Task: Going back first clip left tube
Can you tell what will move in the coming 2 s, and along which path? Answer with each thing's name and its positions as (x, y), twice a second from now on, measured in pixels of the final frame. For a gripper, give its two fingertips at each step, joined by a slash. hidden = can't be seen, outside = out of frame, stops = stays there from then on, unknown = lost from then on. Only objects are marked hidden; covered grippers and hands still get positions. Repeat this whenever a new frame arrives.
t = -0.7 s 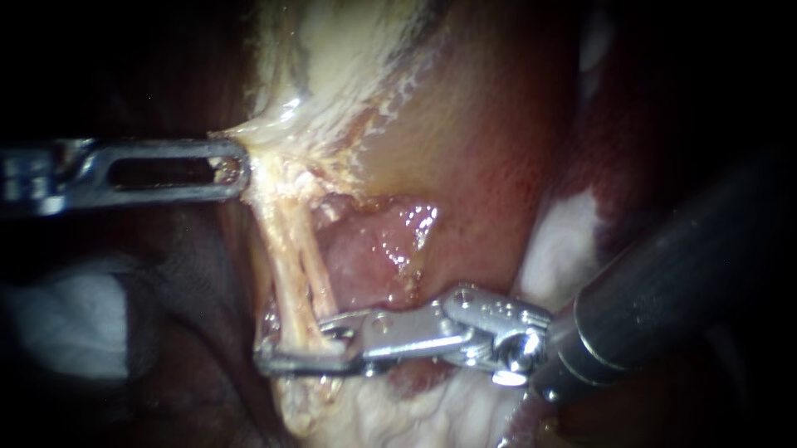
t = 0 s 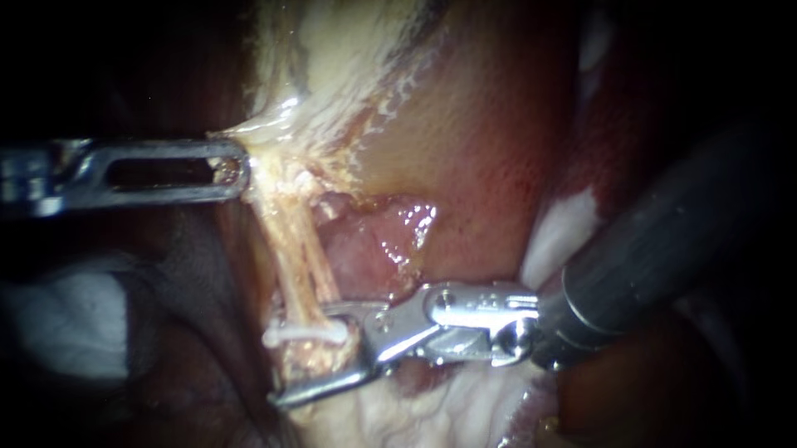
white surgical clip: (305, 332) (304, 332) (300, 333) (319, 339) (352, 347)
pale gallbladder with duct: (318, 143) (316, 145) (315, 146) (335, 149) (369, 152)
left gripper: (248, 172)/(242, 159) (246, 176)/(240, 164) (245, 176)/(238, 164) (281, 187)/(275, 175) (344, 207)/(337, 194)
right gripper: (273, 401)/(275, 315) (313, 386)/(308, 300) (422, 355)/(409, 260) (495, 332)/(478, 231) (521, 327)/(503, 225)

